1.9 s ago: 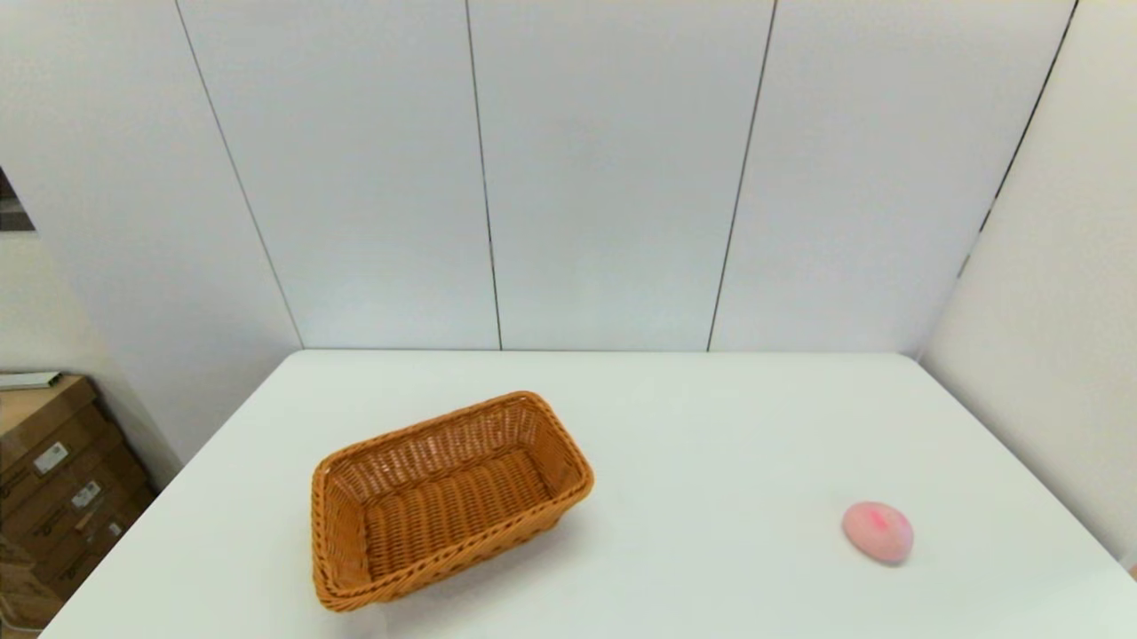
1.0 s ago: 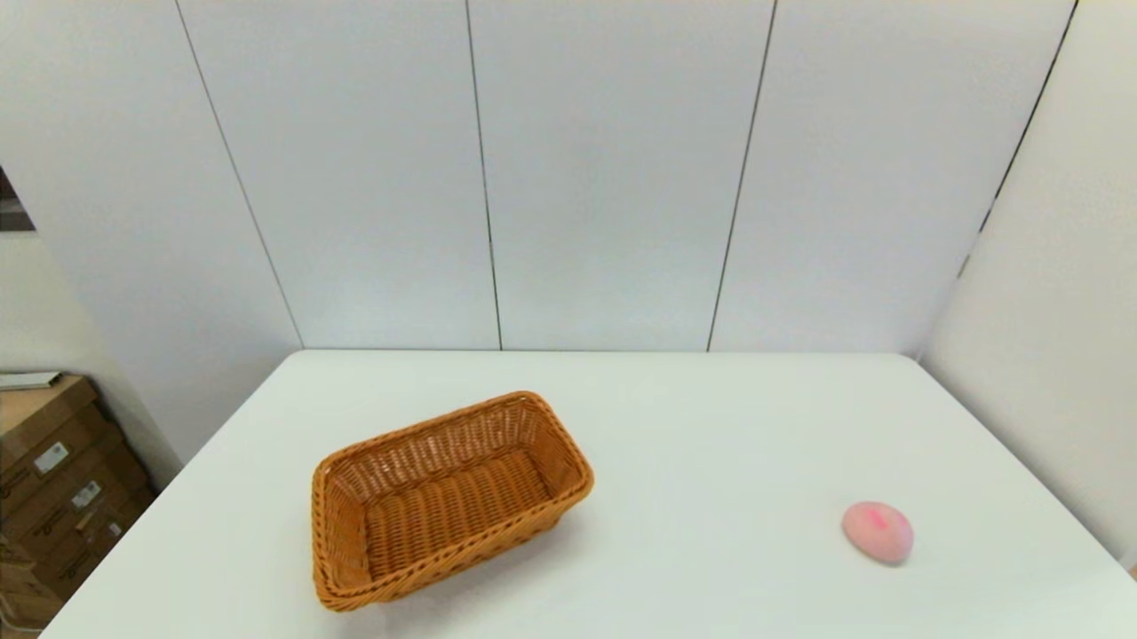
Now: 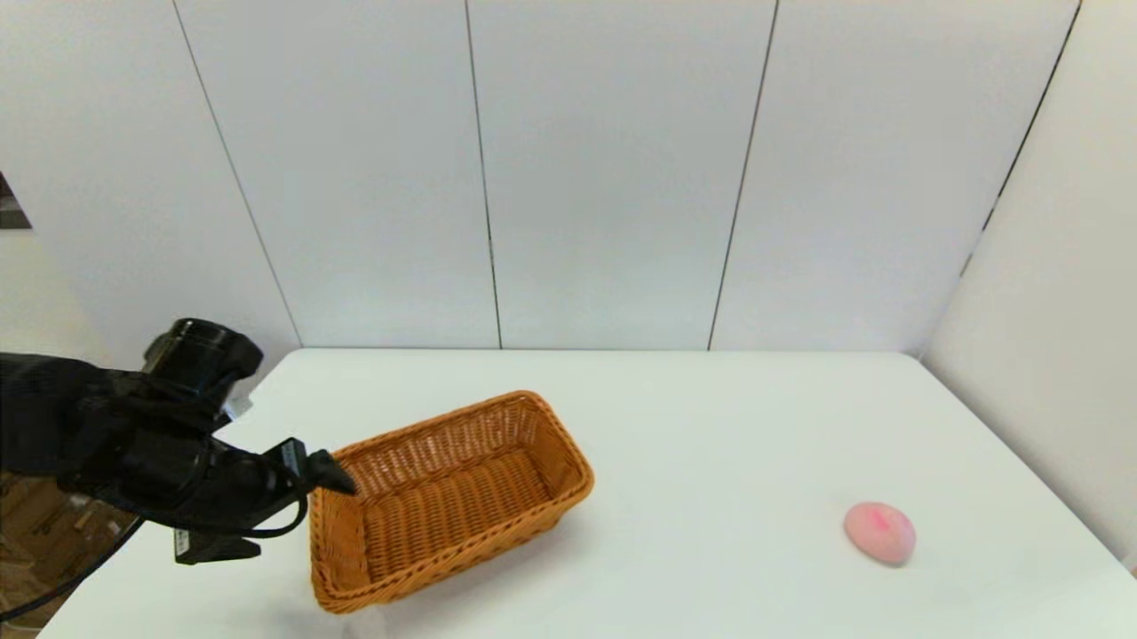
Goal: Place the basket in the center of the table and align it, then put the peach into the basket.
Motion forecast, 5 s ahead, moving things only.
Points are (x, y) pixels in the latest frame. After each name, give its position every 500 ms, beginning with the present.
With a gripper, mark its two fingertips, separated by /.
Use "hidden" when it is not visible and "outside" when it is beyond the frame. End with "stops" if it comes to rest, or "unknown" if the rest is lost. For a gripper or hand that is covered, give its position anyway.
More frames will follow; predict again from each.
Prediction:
brown wicker basket: (449, 502) (449, 502) (449, 502) (458, 494) (471, 483) (508, 443) (579, 454) (595, 469) (611, 484) (625, 497) (628, 502)
robot's left gripper: (263, 549)/(351, 492) (323, 572)/(405, 519) (329, 574)/(410, 523) (348, 566)/(383, 544) (365, 532)/(376, 526) (384, 477)/(394, 473) (449, 480)/(459, 476) (492, 498)/(502, 494) (503, 516)/(513, 513) (511, 522)/(520, 519) (510, 525)/(524, 521)

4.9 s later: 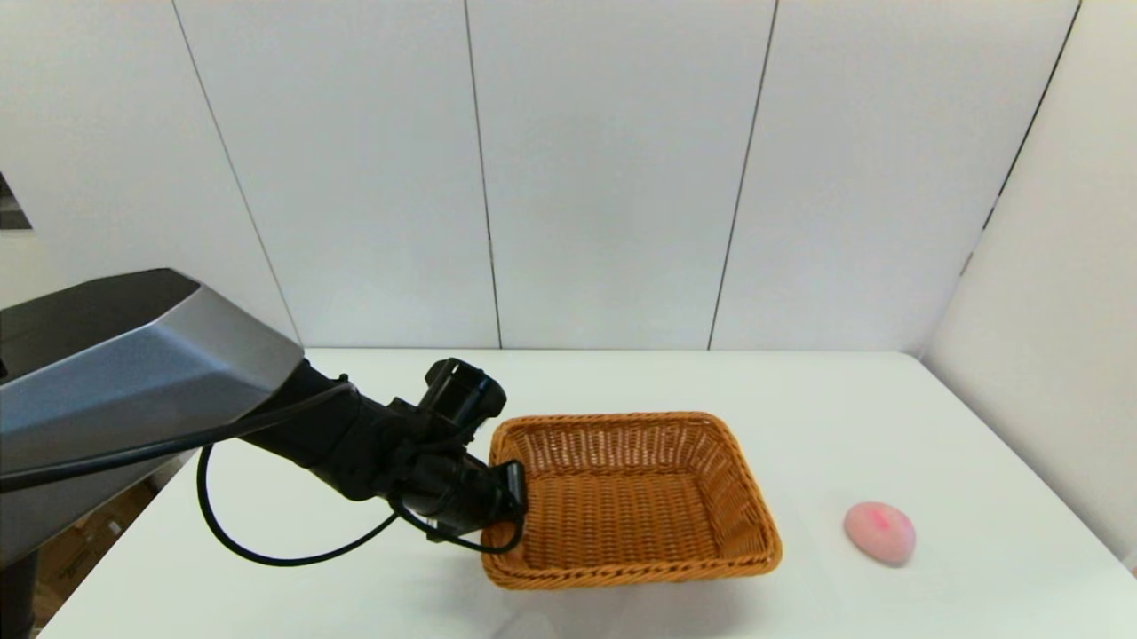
robot's left gripper: (513, 523)/(522, 520) (497, 519)/(539, 505) (453, 428)/(517, 407) (218, 337)/(301, 318) outside outside outside stops
robot's right gripper: outside outside outside outside outside outside outside (997, 583)/(1112, 574) (871, 522)/(958, 515) (857, 536)/(939, 531) (876, 537)/(904, 536)

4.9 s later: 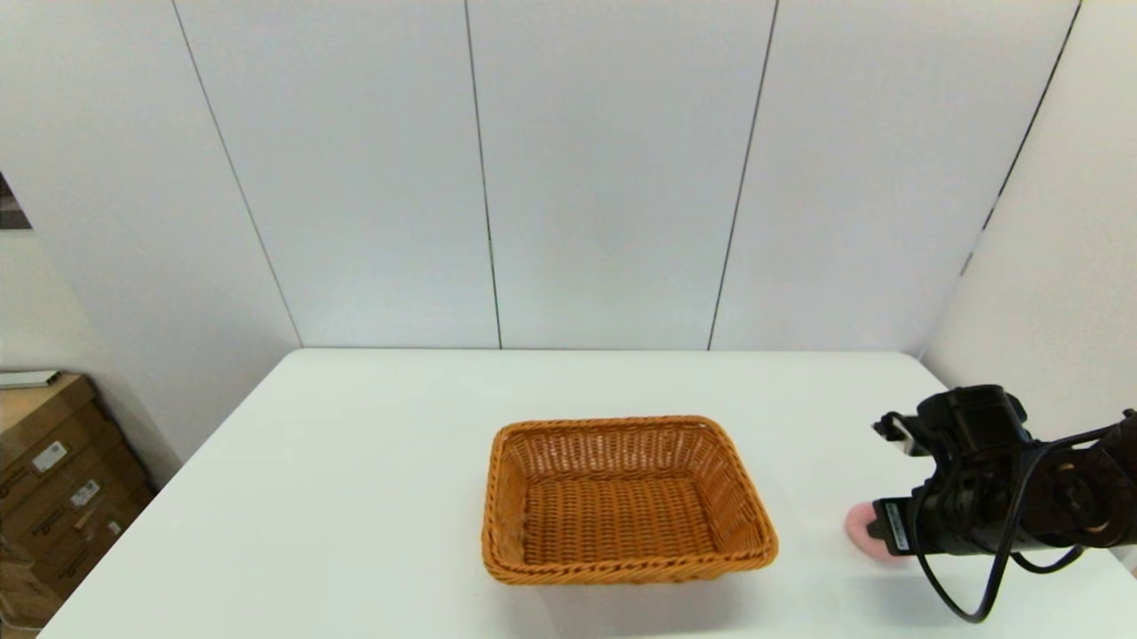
pink peach: (879, 532) (886, 523) (782, 486) (673, 453) (615, 483) (628, 482) (636, 518) stops
robot's right gripper: (871, 537)/(909, 535) (892, 529)/(894, 529) (809, 417)/(811, 417) (686, 462)/(687, 460) (625, 489)/(627, 488) (621, 479)/(645, 466) (650, 434)/(706, 416) (794, 347)/(878, 326) (1085, 437)/outside outside outside

